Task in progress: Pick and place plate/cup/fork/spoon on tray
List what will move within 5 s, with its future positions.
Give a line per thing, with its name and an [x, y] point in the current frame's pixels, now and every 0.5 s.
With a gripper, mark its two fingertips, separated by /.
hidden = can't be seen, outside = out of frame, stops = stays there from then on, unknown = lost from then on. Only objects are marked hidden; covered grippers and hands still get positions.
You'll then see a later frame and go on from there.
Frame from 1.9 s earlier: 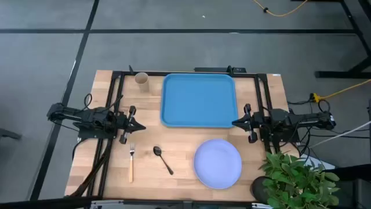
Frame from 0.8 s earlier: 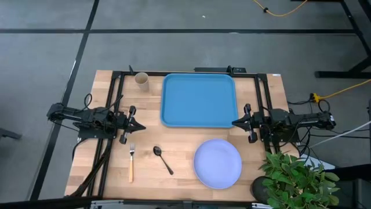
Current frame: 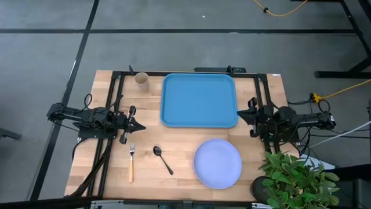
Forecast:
robot's left gripper: [146, 128]/[146, 128] [145, 128]/[145, 128] [140, 118]/[140, 118] [145, 116]/[145, 116] [140, 95]/[140, 95] [137, 90]/[137, 90] [144, 78]/[144, 78] [148, 82]/[148, 82] [143, 59]/[143, 59] [140, 62]/[140, 62] [146, 66]/[146, 66]
robot's right gripper: [239, 112]/[239, 111] [241, 105]/[241, 104] stops

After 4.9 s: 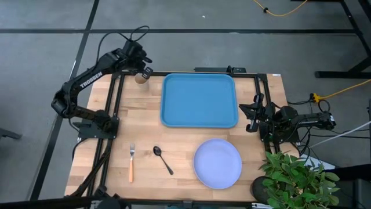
robot's left gripper: [145, 65]/[145, 65] [144, 68]/[146, 70] [139, 68]/[142, 71] [144, 75]/[147, 77] [144, 76]/[147, 78] [147, 77]/[149, 79] [146, 77]/[149, 79] [145, 83]/[147, 85] [155, 83]/[155, 83] [175, 75]/[175, 75] [177, 81]/[177, 81]

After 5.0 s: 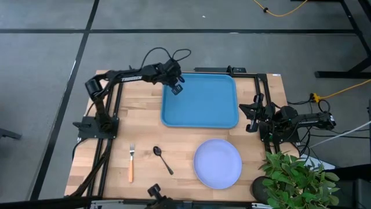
robot's left gripper: [177, 81]/[177, 81] [176, 80]/[177, 82] [178, 76]/[180, 78] [156, 92]/[157, 95] [150, 106]/[151, 108] [126, 122]/[127, 124] [129, 128]/[130, 129] [135, 127]/[136, 129] [135, 126]/[136, 128] [136, 122]/[137, 124] [137, 119]/[138, 121]

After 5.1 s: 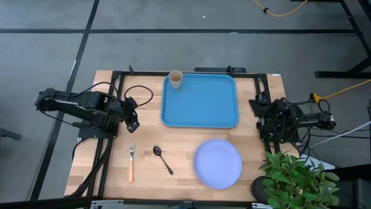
robot's left gripper: [137, 118]/[138, 120] [137, 116]/[139, 118] [137, 115]/[139, 117] [137, 114]/[139, 116] stops
robot's right gripper: [251, 101]/[251, 100] [254, 86]/[254, 84] [203, 91]/[203, 89] [185, 112]/[185, 111] [210, 140]/[209, 139] [210, 140]/[210, 139] [205, 140]/[204, 139] [204, 141]/[204, 140] [202, 143]/[202, 141] [205, 145]/[203, 138] [212, 144]/[210, 137]

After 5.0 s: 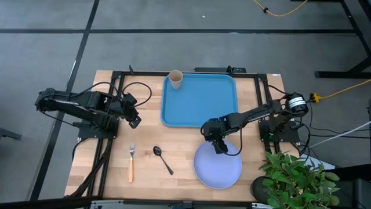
lavender plate: [217, 164] [217, 164] [215, 166] [204, 152] [198, 122] [201, 99] [203, 98] [202, 103] stops
robot's right gripper: [212, 144]/[210, 137] [213, 144]/[211, 137] [209, 144]/[209, 143] [198, 135]/[198, 135] [204, 101]/[204, 100] [216, 77]/[217, 77] [220, 89]/[221, 88] [220, 92]/[223, 91] [198, 93]/[199, 90] [193, 127]/[191, 124] [193, 133]/[192, 129]

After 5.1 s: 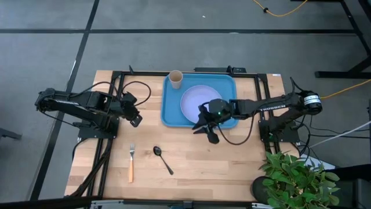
fork with wooden handle: [132, 163] [132, 163] [132, 163] [132, 163] [132, 163] [155, 158] [160, 159] [168, 163] [175, 163] [198, 158] [210, 156]
dark metal spoon: [163, 160] [163, 160] [163, 160] [163, 160] [163, 160] [170, 161] [172, 162] [172, 162] [178, 161] [204, 154] [219, 150]
robot's left gripper: [138, 110]/[140, 112] [133, 142]/[134, 144] [121, 162]/[123, 164] [121, 166]/[121, 166] [131, 160]/[131, 160] [157, 151]/[157, 151] [151, 159]/[151, 159] [172, 160]/[172, 160] [167, 161]/[167, 161] [183, 154]/[183, 154] [149, 143]/[149, 143]
robot's right gripper: [194, 133]/[193, 130] [195, 134]/[194, 130] [195, 133]/[194, 129] [199, 134]/[198, 130] [210, 136]/[210, 133] [210, 136]/[210, 133] [211, 137]/[211, 134] [212, 137]/[211, 134] [214, 137]/[214, 134] [215, 138]/[214, 135] [216, 143]/[216, 140]

